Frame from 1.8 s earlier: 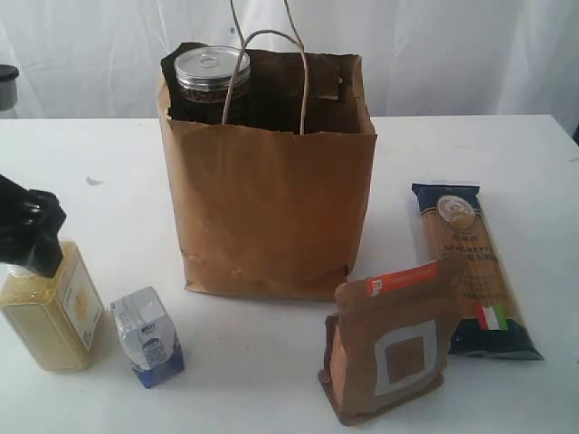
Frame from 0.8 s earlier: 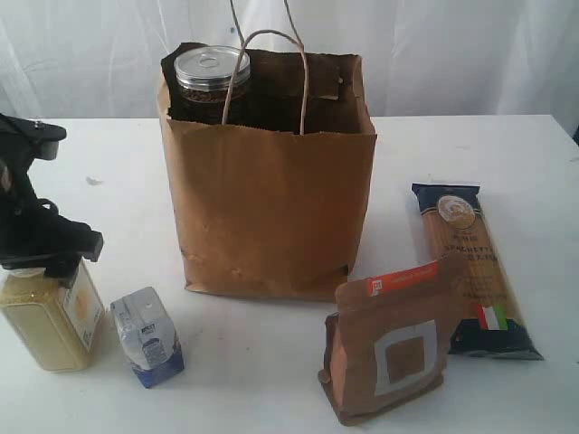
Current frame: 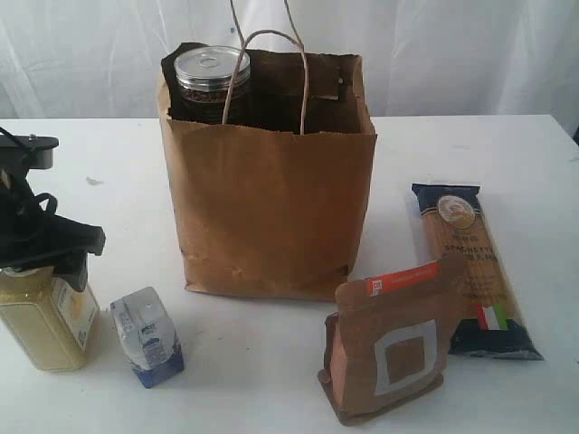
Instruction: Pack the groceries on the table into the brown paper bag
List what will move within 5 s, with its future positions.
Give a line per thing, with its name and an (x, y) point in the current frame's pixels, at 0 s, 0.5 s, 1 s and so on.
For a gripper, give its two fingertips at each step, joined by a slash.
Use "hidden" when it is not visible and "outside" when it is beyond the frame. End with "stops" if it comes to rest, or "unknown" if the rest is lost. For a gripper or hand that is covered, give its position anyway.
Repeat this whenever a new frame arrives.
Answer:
yellow grain bottle: (47, 307) (47, 307) (48, 307) (49, 305) (32, 282) (68, 34) (134, 2) (179, 0) (265, 2) (293, 24) (276, 61)
robot's left gripper: outside/(88, 276) (3, 280)/(94, 271) (10, 289)/(99, 281) (23, 288)/(85, 284) outside/(61, 261) outside outside outside outside outside (249, 26)/(311, 17)

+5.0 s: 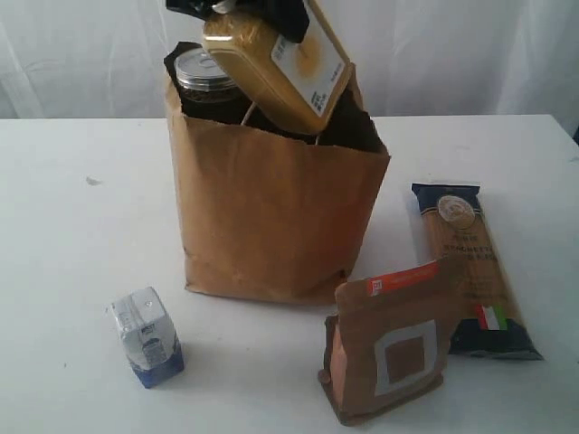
yellow grain bottle: (276, 61) (267, 18) (306, 14) (284, 40) (273, 86) hidden hidden hidden hidden hidden hidden
dark jar with silver lid: (215, 107) (215, 107) (215, 107) (215, 106) (177, 111) (171, 113) (175, 114) (177, 114) (179, 118) (182, 120) (184, 119)
brown paper bag: (273, 178) (267, 174) (267, 174) (259, 173) (243, 171) (243, 172) (248, 174) (252, 176) stops
robot's left gripper: (249, 26)/(311, 17) outside outside (275, 0)/outside (259, 59)/(319, 54) (268, 86)/(327, 83) (290, 124)/(346, 127) (302, 147)/(357, 154) (297, 148)/(368, 158) (293, 145)/(379, 156) (290, 115)/(379, 123)

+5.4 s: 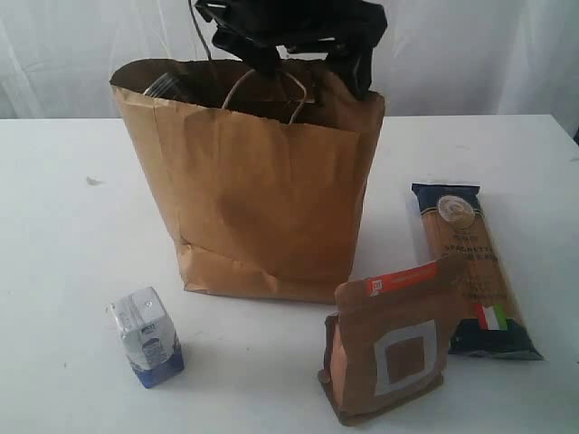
robot's left gripper: (279, 76)/(374, 82) (324, 48)/(351, 48) (341, 10)/(346, 10) outside (219, 32)/(224, 33) (150, 280)/(154, 281) (146, 342)/(150, 343) (146, 340)/(150, 341) (106, 277)/(109, 279) outside outside

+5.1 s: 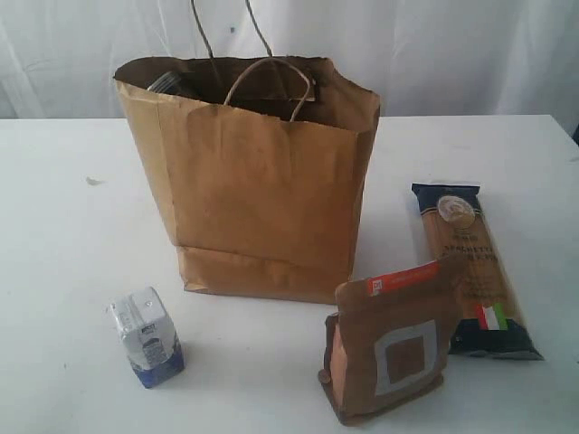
robot's right gripper: outside outside outside outside outside outside (495, 270)/(534, 216) (329, 218)/(362, 177) (193, 286)/(226, 238) (115, 363)/(158, 300) (92, 335)/(148, 285)

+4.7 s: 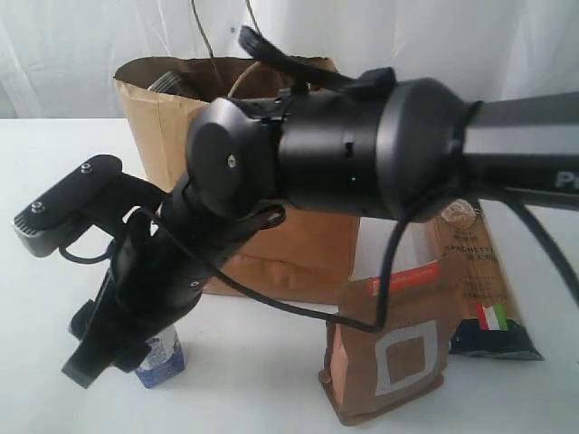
small white and blue carton: (147, 337) (147, 337) (147, 334) (234, 219) (321, 105) hidden hidden hidden (310, 121) stops
robot's right gripper: (92, 361)/(143, 299) (103, 345)/(158, 297) (114, 346)/(155, 310) (62, 272)/(114, 226) (292, 41)/(347, 15) (301, 88)/(347, 65) (289, 113)/(334, 92) (291, 127)/(346, 102) (306, 54)/(370, 29) (465, 183)/(520, 120) (414, 317)/(424, 240)

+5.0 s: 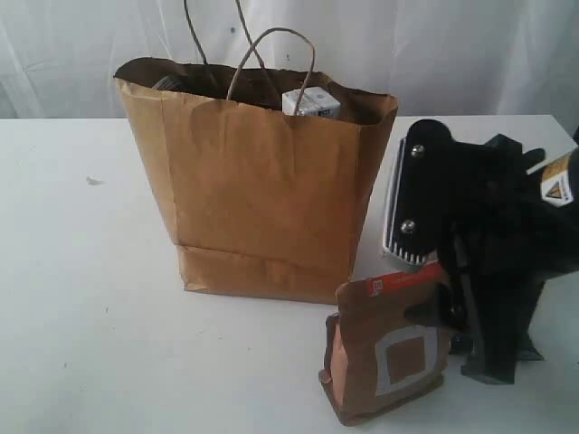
brown pouch with orange label: (392, 340) (394, 361) (348, 349) (304, 345) (275, 362) (270, 355) (267, 349) stops
robot's right gripper: (414, 317)/(424, 240) (396, 354)/(403, 313) (395, 339)/(396, 337) (302, 331)/(303, 330) (270, 329)/(271, 328) (261, 328)/(262, 327) (247, 345)/(273, 308) (236, 340)/(276, 285) (237, 293)/(284, 239) (352, 269)/(399, 222) (425, 300)/(441, 288)

